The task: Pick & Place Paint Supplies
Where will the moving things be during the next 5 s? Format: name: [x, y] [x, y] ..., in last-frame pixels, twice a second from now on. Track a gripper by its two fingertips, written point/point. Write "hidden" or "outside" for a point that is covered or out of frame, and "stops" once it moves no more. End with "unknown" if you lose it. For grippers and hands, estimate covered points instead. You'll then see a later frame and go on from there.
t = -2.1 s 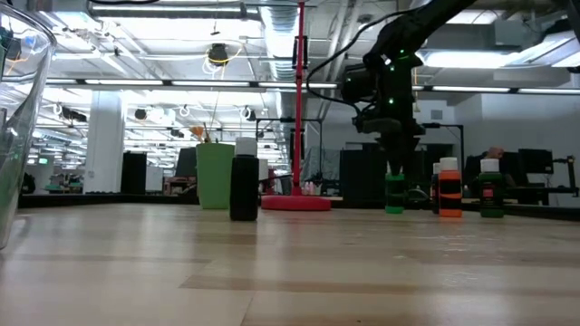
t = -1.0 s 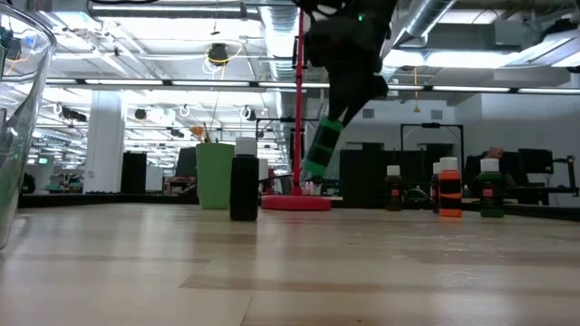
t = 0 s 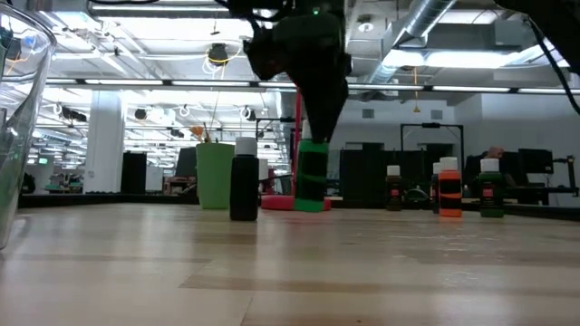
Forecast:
bright green paint bottle: [312, 167] [293, 172] [286, 177] stops
orange paint bottle: [449, 187] [449, 187] [449, 187] [449, 187] [449, 187] [449, 187] [427, 189] [393, 205] [382, 205] [374, 204] [364, 203]
robot's right gripper: [318, 146]/[321, 148] [311, 146]/[314, 149] [307, 141]/[313, 146] [355, 100]/[366, 102] [422, 150]/[436, 149] [439, 173]/[452, 170] [446, 180]/[451, 179] [413, 175]/[421, 175] [382, 212]/[398, 210] [382, 217]/[390, 215] [377, 194]/[382, 195]

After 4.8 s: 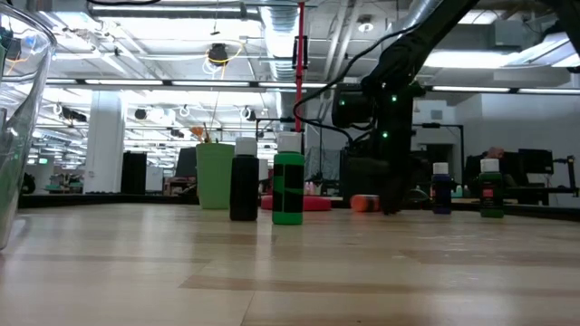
orange paint bottle: [368, 204] [357, 203] [373, 203] [388, 204] [404, 205] [416, 205] [427, 205] [428, 205] [415, 190] [395, 179] [360, 190]
robot's right gripper: [387, 218]/[392, 217] [352, 150]/[360, 149] [332, 174]/[342, 173] [348, 201]/[353, 200] [368, 168]/[369, 168] [417, 164]/[436, 160] [427, 201]/[452, 194] [427, 221]/[440, 217] [419, 205]/[425, 204] [428, 189]/[423, 189] [382, 203]/[373, 201]

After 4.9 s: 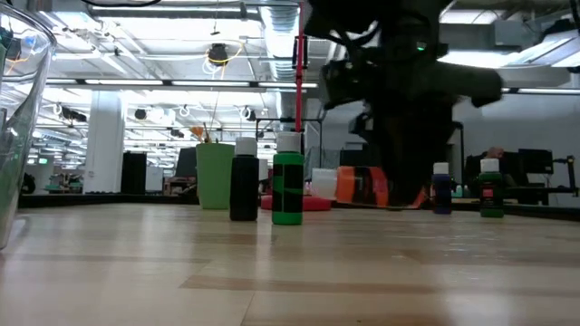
orange paint bottle: [370, 187] [321, 203] [333, 213] stops
brown paint bottle: [393, 188] [393, 188] hidden hidden [393, 188] hidden hidden hidden hidden [394, 211] [413, 216]
robot's right gripper: [400, 204]/[390, 202] [362, 227]/[352, 223] [373, 229]/[354, 224] [361, 139]/[346, 150] [373, 131]/[391, 132] [375, 155]/[395, 155] [379, 174]/[398, 171] [371, 184]/[387, 183] [368, 174]/[377, 173] [408, 184]/[412, 185] [408, 182]/[412, 184]

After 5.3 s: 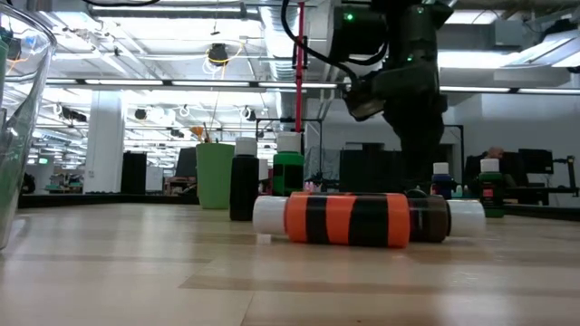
brown paint bottle: [420, 218] [418, 218] [413, 216] [410, 215] stops
dark blue paint bottle: [441, 188] [441, 188] [441, 188] [441, 188] [436, 188] [413, 183] [359, 171] hidden hidden hidden hidden
robot's right gripper: [412, 181]/[416, 183] [406, 147]/[424, 144] [419, 160]/[439, 156] [427, 183]/[446, 179] [426, 192]/[439, 190] [413, 191]/[424, 190] [341, 169]/[352, 175] [324, 160]/[336, 168] [336, 180]/[348, 188] [344, 185]/[362, 196] [348, 175]/[363, 188]

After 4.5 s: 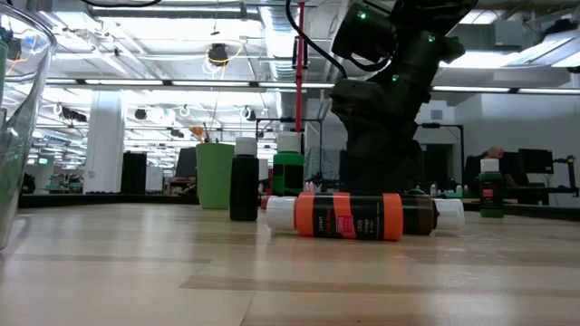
dark green paint bottle: [491, 188] [491, 188] [491, 188] [491, 188] [491, 188] [496, 188] [497, 188] [454, 170] [367, 147] [334, 162] [338, 183]
robot's right gripper: [344, 185]/[362, 196] [348, 175]/[363, 188] [417, 153]/[439, 155] [459, 154]/[479, 149] [468, 175]/[485, 167] [486, 184]/[499, 176] [495, 189]/[502, 184] [460, 182]/[468, 179] [359, 134]/[370, 138] [322, 155]/[329, 162] [331, 185]/[335, 195]

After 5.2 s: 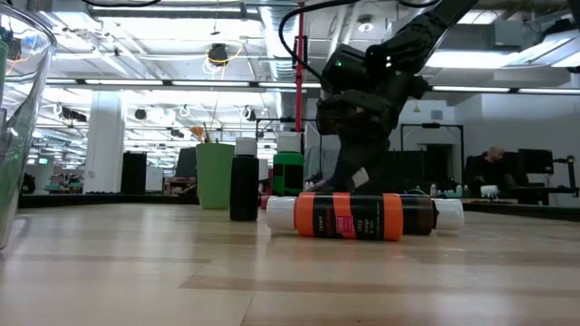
robot's left gripper: outside outside outside outside [238, 84]/[233, 63] [251, 121]/[245, 110] [256, 124]/[250, 115] [256, 139]/[250, 132] [257, 136]/[251, 129] [257, 136]/[250, 127] [252, 141]/[247, 134]
robot's right gripper: [333, 189]/[336, 198] [347, 198]/[352, 208] [351, 183]/[356, 194] [373, 60]/[377, 82] [415, 3]/[418, 28] [418, 29]/[422, 48] [417, 36]/[422, 54] [413, 37]/[417, 55] outside/[442, 5] [475, 6]/[471, 15] [470, 41]/[469, 44]

